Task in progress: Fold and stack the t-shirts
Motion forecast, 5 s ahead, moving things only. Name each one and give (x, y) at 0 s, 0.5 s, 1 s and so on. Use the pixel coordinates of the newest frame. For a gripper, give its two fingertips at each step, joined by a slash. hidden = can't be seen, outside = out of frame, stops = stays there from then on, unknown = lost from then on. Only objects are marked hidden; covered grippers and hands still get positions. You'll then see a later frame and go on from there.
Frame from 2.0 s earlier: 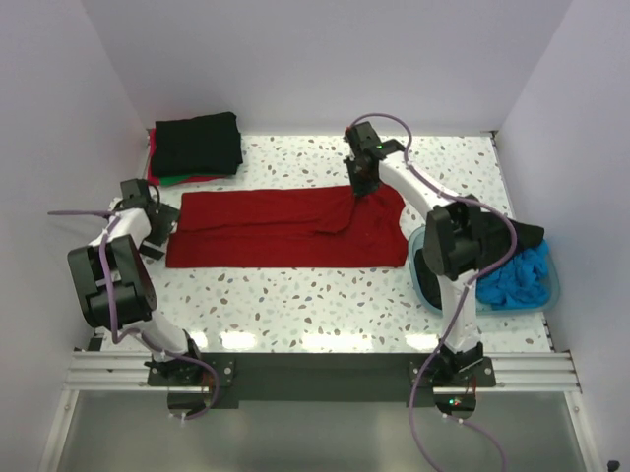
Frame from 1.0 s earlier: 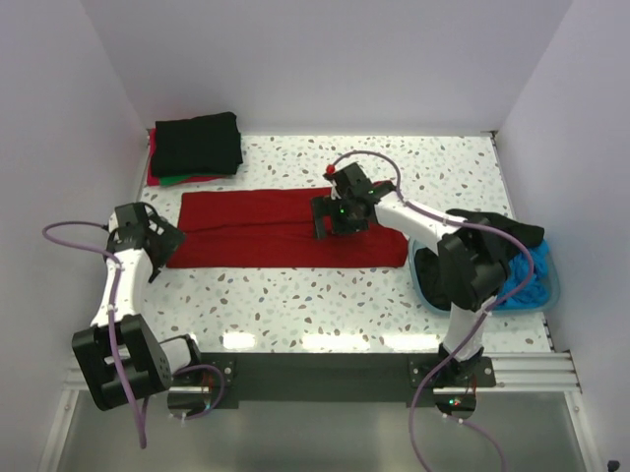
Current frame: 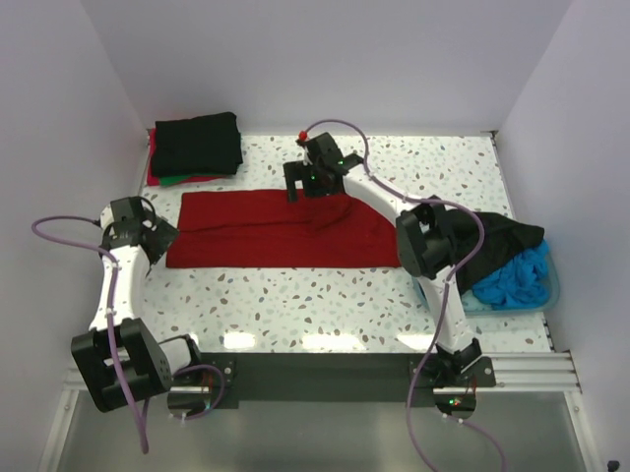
red t-shirt: (288, 227) (288, 227) (288, 227) (288, 226) (288, 226) (284, 218) (297, 236) (303, 243) (303, 243) (303, 243) (313, 230)
robot's left gripper: (149, 267)/(171, 239) (152, 266)/(174, 238) (151, 262)/(172, 234) (157, 251)/(180, 224) (207, 243)/(231, 224) (242, 262)/(267, 244) (317, 308)/(343, 293) (326, 297)/(358, 286) (246, 308)/(279, 293) (231, 317)/(264, 304) (243, 316)/(275, 305)
robot's right gripper: (289, 200)/(316, 194) (321, 227)/(351, 220) (296, 212)/(324, 208) (305, 203)/(334, 199) (342, 234)/(373, 234) (326, 200)/(353, 193) (305, 178)/(328, 166) (296, 155)/(320, 144) (296, 160)/(324, 155) (296, 187)/(323, 181) (314, 172)/(339, 166)

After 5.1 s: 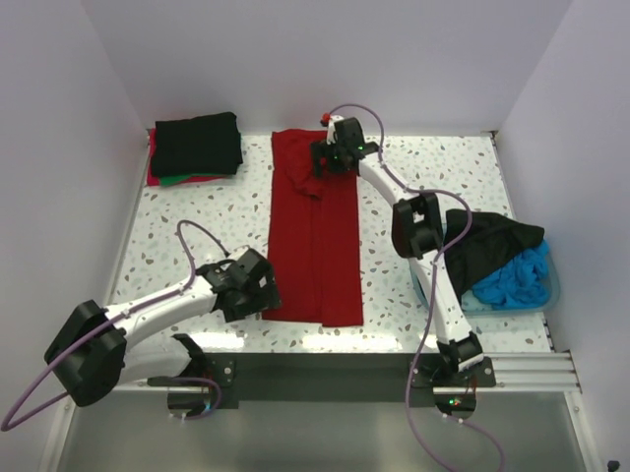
red t-shirt: (315, 228) (315, 228) (315, 228) (315, 228) (315, 228) (314, 238) (313, 225) (313, 210) (313, 204) stops
robot's left gripper: (245, 316)/(277, 305) (271, 308)/(277, 306) (275, 309)/(275, 309) (275, 310)/(275, 309) (277, 312)/(277, 312) (277, 325)/(278, 325) (285, 303)/(286, 303) (287, 257)/(288, 257) (281, 230)/(282, 230) (278, 216)/(279, 216) (282, 212)/(283, 212)
robot's right gripper: (314, 173)/(339, 166) (307, 157)/(335, 144) (350, 243)/(384, 237) (352, 319)/(382, 315) (352, 320)/(364, 319) (361, 331)/(361, 331) (354, 286)/(354, 286) (348, 241)/(348, 241) (349, 216)/(349, 216) (349, 209)/(349, 209) (351, 209)/(351, 209)

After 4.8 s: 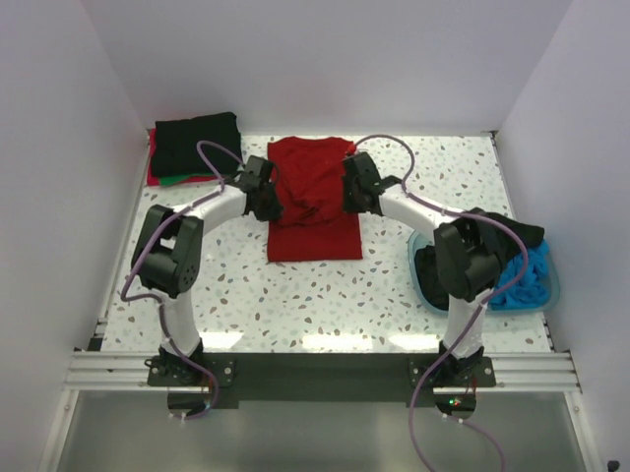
red t-shirt: (313, 200) (313, 199) (313, 198) (313, 198) (313, 198) (313, 198) (313, 198) (313, 198) (312, 198) (315, 231) (318, 232)
robot's left gripper: (280, 215)/(281, 215) (282, 210)/(282, 210) (268, 201)/(288, 192) (244, 217)/(271, 203) (221, 262)/(250, 247) (221, 270)/(250, 255) (232, 269)/(260, 255) (264, 251)/(281, 242) (271, 251)/(277, 248) (273, 280)/(274, 280) (274, 283)/(275, 283)
robot's right gripper: (348, 207)/(349, 207) (353, 209)/(354, 209) (344, 197)/(351, 197) (322, 212)/(351, 209) (289, 232)/(316, 225) (287, 202)/(314, 196) (315, 194)/(346, 189) (342, 248)/(368, 249) (348, 251)/(359, 252) (366, 275)/(366, 275) (379, 282)/(379, 282)

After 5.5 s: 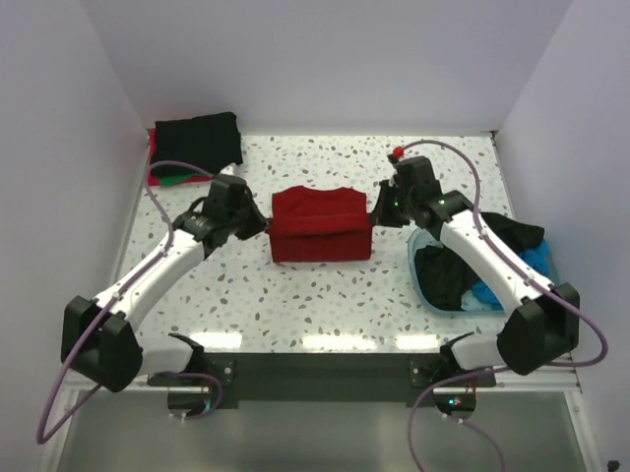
red t-shirt: (321, 224) (320, 220) (319, 217) (319, 215) (319, 215) (318, 215) (291, 191) (254, 159) (218, 131) (193, 129) (187, 133)
robot's left gripper: (269, 224)/(269, 224) (274, 195)/(274, 195) (268, 198)/(288, 187) (251, 203)/(279, 190) (261, 219)/(289, 212) (285, 212)/(289, 212) (264, 185)/(265, 185) (234, 126)/(235, 126) (199, 98)/(200, 98) (162, 106)/(163, 106) (144, 129)/(163, 128)
robot's right gripper: (372, 219)/(372, 219) (366, 191)/(366, 191) (357, 186)/(365, 188) (346, 195)/(374, 197) (349, 234)/(377, 233) (369, 237)/(399, 238) (372, 241)/(404, 240) (376, 239)/(408, 239) stops

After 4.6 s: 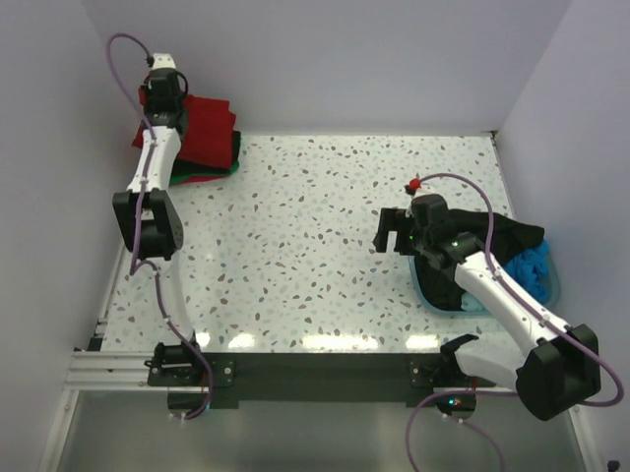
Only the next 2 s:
robot's left gripper: (150, 109)/(151, 109) (137, 132)/(168, 129) (152, 115)/(187, 103) (221, 265)/(255, 256) unknown
robot's right gripper: (375, 241)/(407, 242) (376, 241)/(409, 242) (383, 236)/(416, 240) (394, 248)/(428, 252) unknown

